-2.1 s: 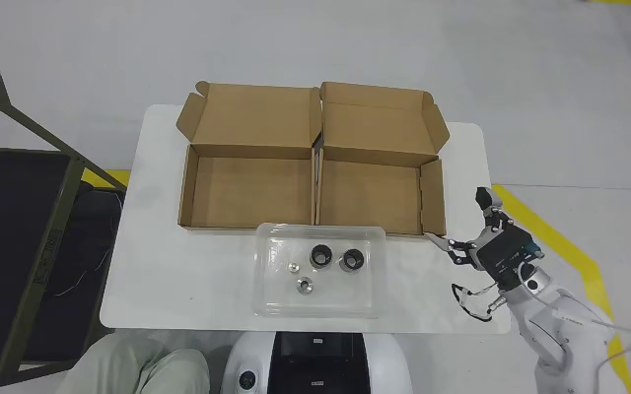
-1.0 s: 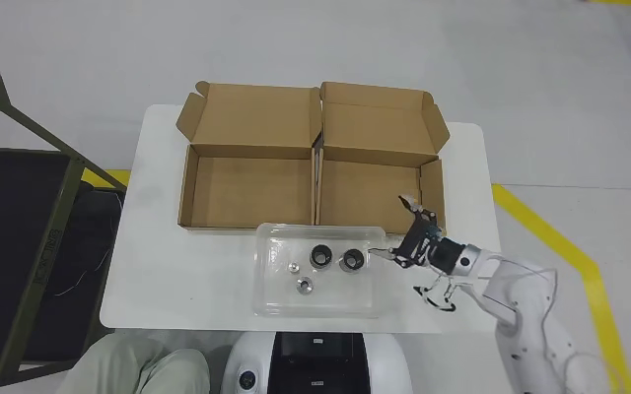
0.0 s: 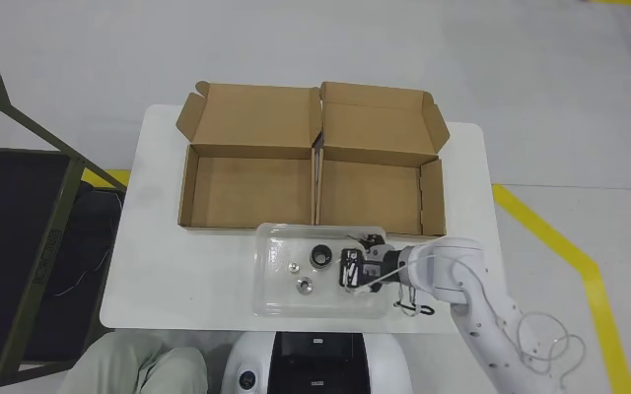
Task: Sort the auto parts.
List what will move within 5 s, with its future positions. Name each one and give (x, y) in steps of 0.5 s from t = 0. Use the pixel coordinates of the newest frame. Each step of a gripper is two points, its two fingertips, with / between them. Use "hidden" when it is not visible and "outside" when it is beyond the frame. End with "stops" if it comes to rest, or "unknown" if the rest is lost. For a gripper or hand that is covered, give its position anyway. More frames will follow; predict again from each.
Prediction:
dark metal cylindrical sleeve: (351, 261) hidden hidden hidden (347, 256) (335, 243) (313, 212) (318, 177) (331, 159) (334, 165) (335, 170)
robot's right gripper: (347, 293)/(352, 231) (350, 290)/(356, 231) (350, 284)/(354, 239) (349, 274)/(351, 251) (347, 270)/(350, 246) (336, 257)/(343, 232) (303, 229)/(312, 202) (311, 190)/(325, 159) (321, 178)/(341, 144) (323, 182)/(344, 148) (321, 190)/(340, 159)

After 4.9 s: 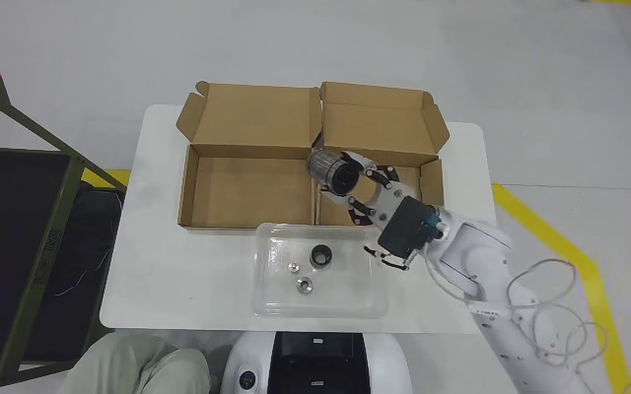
dark metal cylindrical sleeve: (333, 171) (344, 165) (355, 165) (347, 174) (344, 181) (342, 188) stops
robot's right gripper: (322, 188)/(341, 156) (333, 177)/(351, 152) (344, 174)/(360, 153) (338, 182)/(351, 164) (335, 187)/(348, 171) (333, 192)/(346, 177) (334, 195)/(346, 180) (332, 198)/(349, 176) (325, 199)/(348, 164) (307, 247)/(318, 198) (309, 280)/(310, 231)

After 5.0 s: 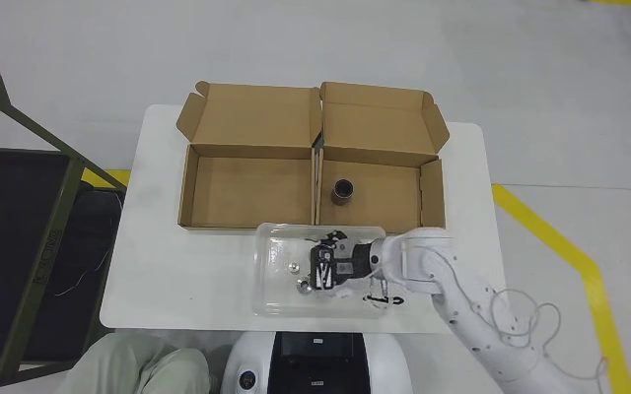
dark metal cylindrical sleeve: hidden (320, 256) (320, 256) (320, 256) (320, 255) (316, 247) (312, 236) (317, 215) (341, 186) (358, 182) (374, 178)
robot's right gripper: (309, 282)/(310, 233) (316, 287)/(313, 238) (319, 282)/(316, 234) (321, 277)/(318, 235) (317, 265)/(316, 243) (314, 259)/(315, 236) (307, 250)/(311, 226) (309, 225)/(316, 199) (334, 200)/(347, 168) (360, 192)/(380, 156) (366, 195)/(388, 159)

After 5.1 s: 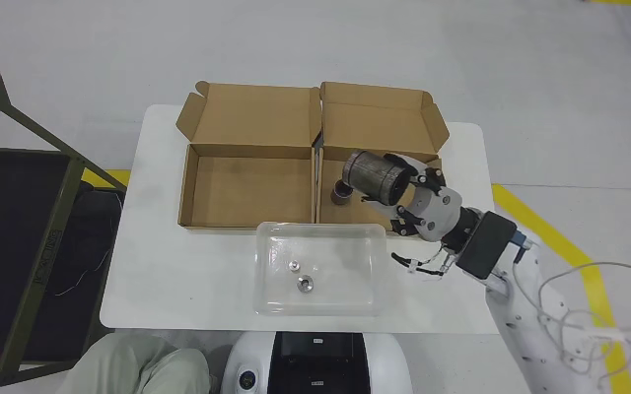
dark metal cylindrical sleeve: (377, 177) (376, 174) (375, 171) (381, 174) (375, 183) (369, 189) (365, 191) stops
robot's right gripper: (366, 195)/(387, 159) (356, 194)/(375, 162) (361, 179)/(378, 158) (369, 180)/(385, 166) (366, 188)/(379, 175) (359, 194)/(372, 181) (351, 203)/(374, 177) (349, 200)/(379, 162) (332, 224)/(359, 169) (313, 264)/(326, 200) (312, 290)/(313, 227)

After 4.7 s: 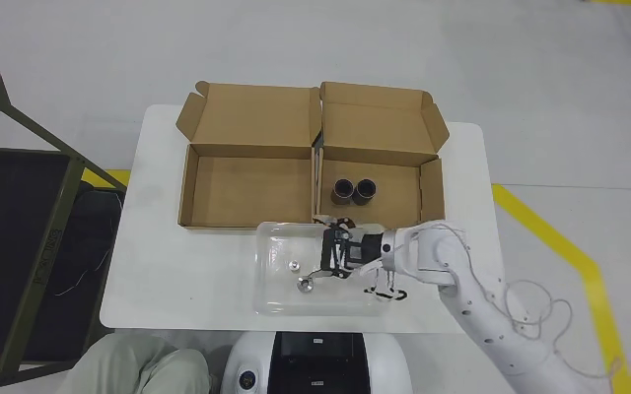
silver metal bushing: (306, 284) (306, 284) (306, 284) (306, 284) (306, 284) hidden hidden hidden hidden (289, 254) (299, 233)
robot's right gripper: (311, 279)/(318, 215) (316, 291)/(314, 233) (321, 294)/(318, 244) (319, 296)/(315, 257) (314, 301)/(309, 265) (305, 303)/(299, 273) (303, 302)/(298, 274) (300, 294)/(297, 281) (297, 292)/(294, 278) (286, 263)/(286, 247) (284, 237)/(286, 219)

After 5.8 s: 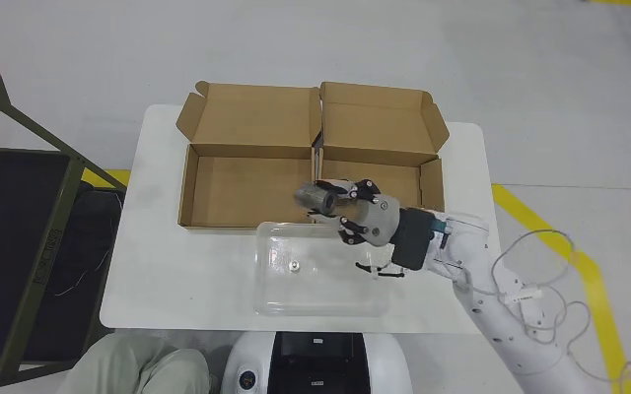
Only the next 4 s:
silver metal bushing: (315, 198) (319, 195) (322, 192) (306, 191) (285, 191) (269, 192) (260, 195) (259, 199) (259, 201)
robot's right gripper: (311, 209)/(317, 188) (322, 201)/(330, 180) (321, 199)/(328, 179) (298, 204)/(304, 186) (277, 196)/(282, 181) (263, 196)/(267, 183) (253, 199)/(256, 187) (252, 203)/(255, 192) (254, 203)/(257, 192)

